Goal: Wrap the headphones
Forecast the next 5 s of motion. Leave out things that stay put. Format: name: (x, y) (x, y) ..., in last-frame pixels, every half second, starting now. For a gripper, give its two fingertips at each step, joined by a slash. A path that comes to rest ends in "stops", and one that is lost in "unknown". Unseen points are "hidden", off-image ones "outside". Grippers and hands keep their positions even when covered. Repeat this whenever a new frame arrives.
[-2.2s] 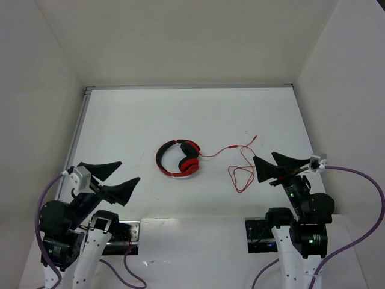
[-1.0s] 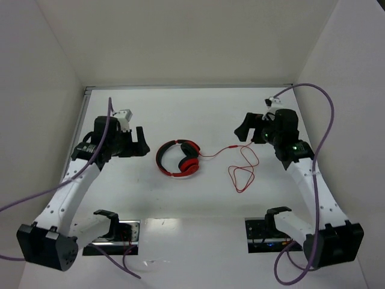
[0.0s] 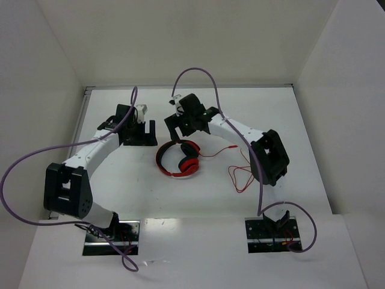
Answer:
robot's left gripper: (139, 143)/(157, 144) (145, 146)/(161, 146) (149, 149)/(165, 149) (152, 154)/(168, 154) (153, 155)/(168, 155) (153, 160)/(168, 159) (150, 159)/(167, 159) (150, 156)/(168, 160) (149, 158)/(166, 162) (155, 160)/(166, 162) (154, 161)/(166, 162)
robot's right gripper: (172, 138)/(188, 129) (184, 150)/(199, 141) (182, 150)/(197, 140) (181, 147)/(195, 135) (185, 153)/(198, 140) (183, 154)/(193, 144) (186, 152)/(193, 147) (192, 156)/(199, 151) stops

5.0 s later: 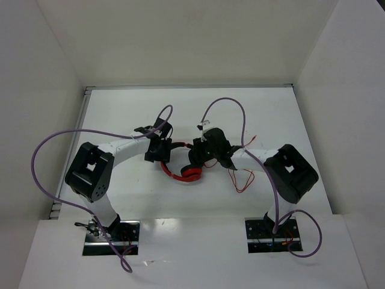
red and black headphones: (183, 162) (183, 162) (183, 157) (182, 146) (181, 138) (174, 129) (170, 121) (171, 109) (169, 110) (165, 119) (171, 147)
red headphone cable: (239, 165) (239, 165) (239, 165) (239, 164) (238, 163) (233, 162) (231, 161) (225, 159) (218, 152) (211, 144) (201, 131)
robot's left gripper: (154, 161)/(166, 162) (160, 162)/(167, 162) (163, 163)/(165, 163) (159, 138)/(161, 138) (162, 144)/(163, 144) (158, 137)/(159, 136) (159, 133)/(161, 132) (168, 125)/(169, 123) (174, 127)/(174, 125) (173, 133)/(173, 132) (169, 157)/(170, 157)
robot's right gripper: (193, 155)/(200, 152) (193, 156)/(201, 154) (189, 157)/(206, 152) (190, 124)/(209, 117) (213, 123)/(234, 116) (206, 128)/(224, 118) (202, 146)/(216, 134) (187, 151)/(200, 139) (191, 135)/(191, 134) (184, 123)/(184, 123) (183, 103)/(183, 103)

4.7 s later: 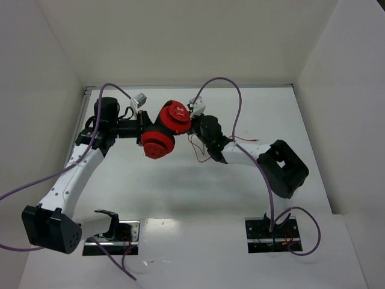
red and black headphones: (165, 129) (176, 162) (163, 154) (152, 143) (149, 124) (151, 98) (156, 82) (153, 77) (153, 78) (147, 68) (133, 57)
red headphone cable: (211, 141) (194, 122) (186, 118) (179, 115) (171, 124) (170, 138) (165, 136) (163, 134) (159, 133) (156, 126) (154, 116)
robot's left gripper: (170, 141)/(170, 140) (165, 167)/(166, 167) (137, 153)/(140, 153) (128, 138)/(130, 138) (114, 127)/(116, 127) (123, 106)/(124, 105) (132, 87)/(134, 86) (136, 85)/(137, 83) (138, 89)/(139, 87) (136, 88)/(137, 87) (120, 64)/(121, 63)
robot's right gripper: (184, 116)/(184, 116) (179, 97)/(179, 97) (186, 89)/(186, 89) (175, 85)/(175, 85) (165, 100)/(165, 100) (152, 130)/(152, 130) (160, 138)/(160, 138) (156, 128)/(156, 128) (152, 129)/(152, 129) (154, 131)/(154, 131) (159, 140)/(159, 140)

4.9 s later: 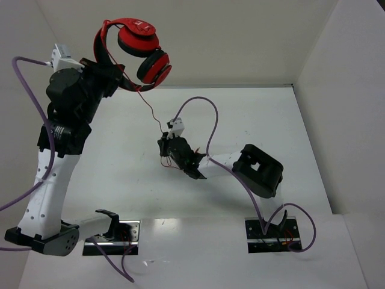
red and black headphones: (134, 54) (133, 73) (151, 117) (154, 131) (145, 135) (142, 125) (146, 105) (151, 89) (151, 79) (149, 74) (144, 56)
red headphone cable: (153, 116) (162, 114) (161, 115) (157, 110) (152, 108) (148, 119) (148, 121) (153, 115) (151, 108) (147, 101) (142, 78)
robot's left gripper: (122, 66)/(123, 65) (120, 76)/(121, 75) (140, 124)/(141, 124) (132, 135)/(135, 135) (116, 138)/(118, 138) (111, 127)/(113, 127) (119, 112)/(120, 111) (129, 98)/(131, 96) (132, 89)/(134, 87) (131, 84)/(132, 82) (128, 69)/(129, 67)
robot's right gripper: (158, 140)/(158, 140) (174, 122)/(174, 122) (174, 92)/(174, 92) (171, 70)/(171, 70) (170, 74)/(170, 74) (145, 94)/(145, 94) (142, 123)/(142, 123) (152, 132)/(152, 132) (148, 127)/(148, 127) (148, 129)/(149, 129) (149, 136)/(149, 136)

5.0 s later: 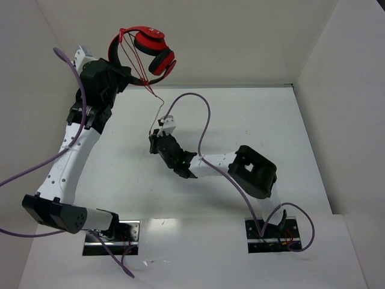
red and black headphones: (144, 55) (143, 55) (141, 54) (140, 55) (140, 57) (138, 54) (128, 58) (120, 74) (115, 69) (138, 97) (146, 127)
red headphone cable: (142, 76) (143, 78) (137, 84) (138, 81) (138, 83) (140, 81) (131, 83) (124, 90) (122, 89) (139, 101) (147, 117)
robot's left gripper: (128, 69)/(129, 67) (127, 69)/(128, 67) (124, 68)/(125, 66) (124, 69)/(126, 67) (125, 71)/(127, 69) (125, 69)/(126, 67) (114, 61)/(115, 59) (103, 86)/(105, 84) (90, 75)/(92, 73) (123, 89)/(125, 88) (139, 148)/(141, 147)
robot's right gripper: (149, 136)/(149, 136) (159, 143)/(178, 140) (158, 132)/(178, 128) (153, 130)/(172, 122) (145, 105)/(162, 101) (157, 110)/(157, 110) (176, 124)/(176, 124) (191, 101)/(191, 101) (198, 126)/(198, 126) (186, 109)/(186, 109) (180, 63)/(180, 63)

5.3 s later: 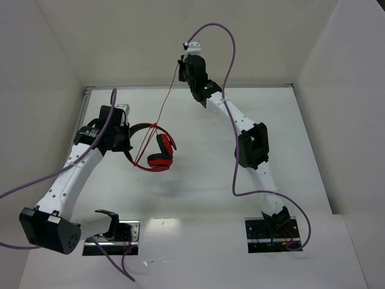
red and black headphones: (151, 147) (143, 134) (155, 140) (161, 148) (158, 146) (152, 133) (150, 114) (152, 101) (156, 90) (160, 88) (161, 93)
red headphone cable: (153, 128) (144, 123) (154, 125) (159, 132) (156, 133) (148, 127) (144, 116) (147, 107) (151, 99) (155, 98) (156, 102)
robot's left gripper: (128, 147)/(130, 147) (117, 134)/(119, 134) (133, 138)/(136, 138) (143, 147)/(145, 147) (134, 148)/(137, 148) (127, 135)/(129, 134) (130, 125)/(131, 123) (132, 113)/(134, 111) (143, 105)/(144, 104) (150, 96)/(151, 95) (151, 115)/(153, 113)
robot's right gripper: (180, 67)/(180, 67) (162, 77)/(162, 77) (167, 63)/(167, 63) (167, 65)/(167, 65) (169, 76)/(169, 76) (152, 103)/(152, 103) (144, 123)/(144, 123) (147, 150)/(147, 150) (160, 147)/(160, 147) (162, 137)/(162, 137) (174, 137)/(174, 137)

